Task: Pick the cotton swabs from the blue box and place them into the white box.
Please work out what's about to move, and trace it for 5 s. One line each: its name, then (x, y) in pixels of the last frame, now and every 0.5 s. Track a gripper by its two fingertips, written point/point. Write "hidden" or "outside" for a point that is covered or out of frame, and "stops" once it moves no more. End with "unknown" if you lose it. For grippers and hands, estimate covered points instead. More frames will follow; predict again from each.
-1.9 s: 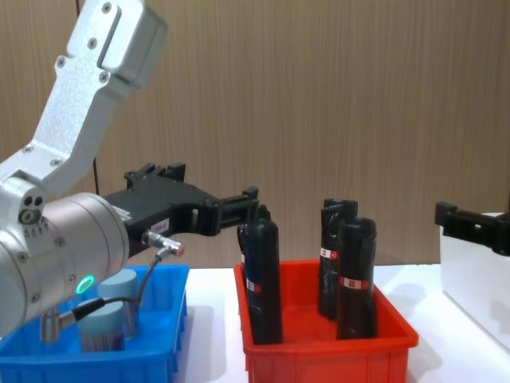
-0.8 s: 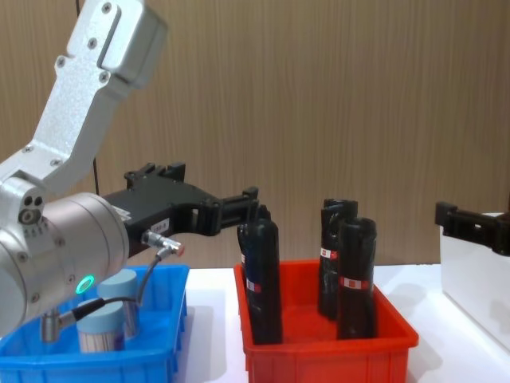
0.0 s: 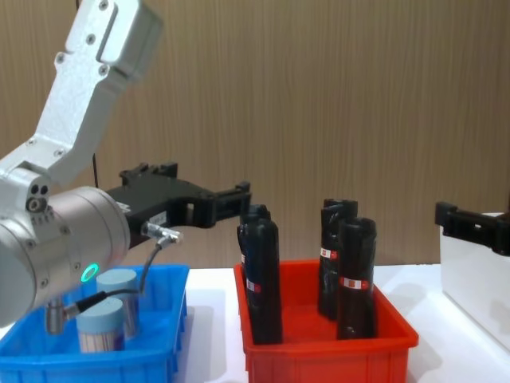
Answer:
clear swab container with blue lid: (100, 326) (100, 326) (100, 326) (100, 326) (100, 326) (100, 326) (103, 326) (106, 325) (118, 275) (169, 217) (235, 174)
left gripper: (246, 199)/(173, 175) (196, 214)/(123, 199) (155, 250)/(84, 242) (131, 271)/(63, 267) (129, 286)/(65, 282) (135, 302)/(75, 298) (134, 309)/(87, 304) (133, 317)/(100, 311) (146, 266)/(112, 259) (196, 201)/(163, 193) (261, 153)/(233, 148)

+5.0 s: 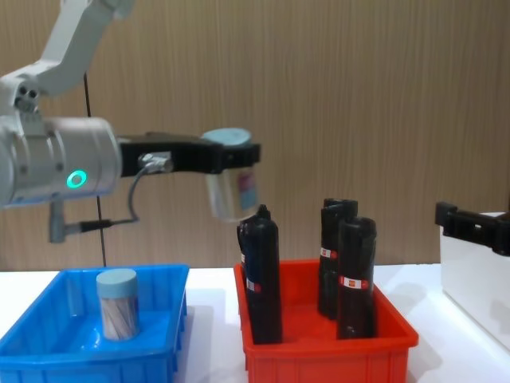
clear swab container with blue lid: (230, 175) (298, 160) (333, 154) (348, 153) (352, 152) (353, 152) stops
left gripper: (257, 154)/(229, 149) (322, 134)/(299, 133) (358, 126)/(337, 127) (373, 123)/(353, 125) (378, 122)/(358, 124) (379, 122)/(359, 124) stops
right gripper: (439, 214)/(508, 197) (439, 214)/(508, 197) (439, 214)/(508, 197) (431, 213)/(502, 195) (410, 207)/(478, 186) (385, 199)/(447, 179) (363, 190)/(421, 174) (346, 188)/(401, 175) (333, 181)/(388, 171) (327, 173)/(374, 165) (325, 164)/(360, 159)

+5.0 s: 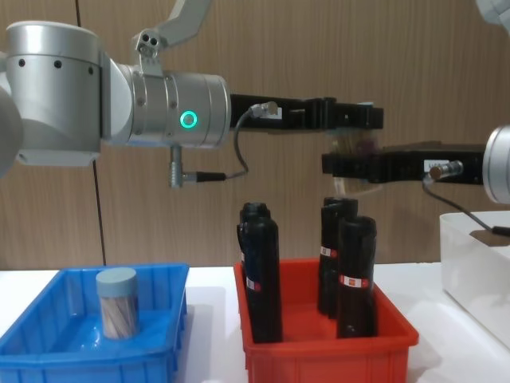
clear swab container with blue lid: (355, 148) (358, 149) (361, 151) (374, 175) (423, 185) (492, 183) hidden hidden hidden hidden hidden
left gripper: (380, 118)/(360, 120) (383, 119)/(346, 123) (385, 120)/(333, 126) (386, 120)/(330, 126) (386, 120)/(330, 126) (386, 120)/(330, 126) (386, 120)/(330, 126) (385, 121)/(330, 126) (384, 123)/(328, 128) (350, 158)/(302, 154) (317, 176)/(260, 163)
right gripper: (325, 164)/(359, 159) (329, 163)/(361, 159) (332, 163)/(364, 159) (347, 188)/(376, 180) (396, 196)/(428, 189) (466, 192)/(496, 187) outside outside outside (506, 204)/(508, 191) (483, 209)/(508, 194)

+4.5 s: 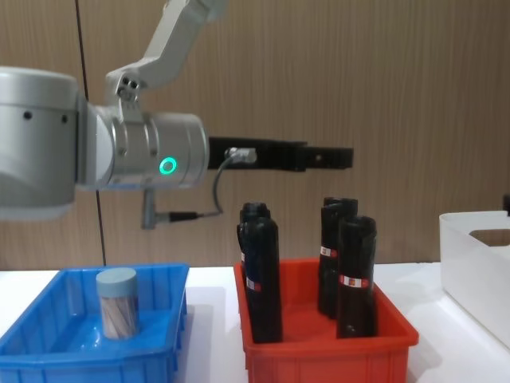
left gripper: (350, 158)/(302, 154) (317, 176)/(260, 163) (284, 194)/(217, 171) (262, 204)/(190, 176) (259, 204)/(186, 176) (256, 204)/(182, 176) stops
right gripper: (506, 204)/(508, 191) (483, 209)/(508, 194) (459, 213)/(508, 197) (443, 216)/(508, 199) (438, 216)/(506, 199) (433, 216)/(502, 199) (420, 218)/(483, 200) (392, 225)/(445, 207) (362, 227)/(407, 211) (340, 226)/(384, 213) (336, 229)/(378, 217)

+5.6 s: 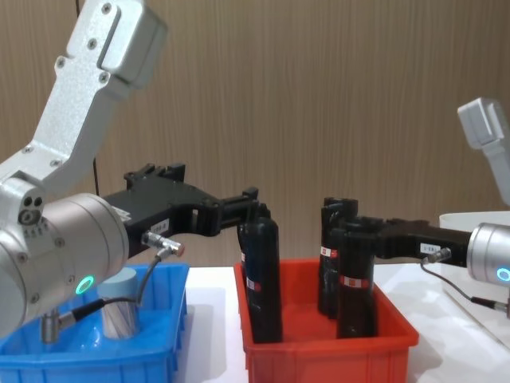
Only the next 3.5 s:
black roll of garbage bags: (356, 279) (357, 278) (360, 243) (389, 192) (437, 161) (489, 156) hidden hidden
right gripper: (332, 238)/(369, 226) (337, 239)/(362, 231) (345, 199)/(369, 192) (375, 145)/(399, 138) (423, 113)/(448, 106) (475, 106)/(501, 100) outside outside

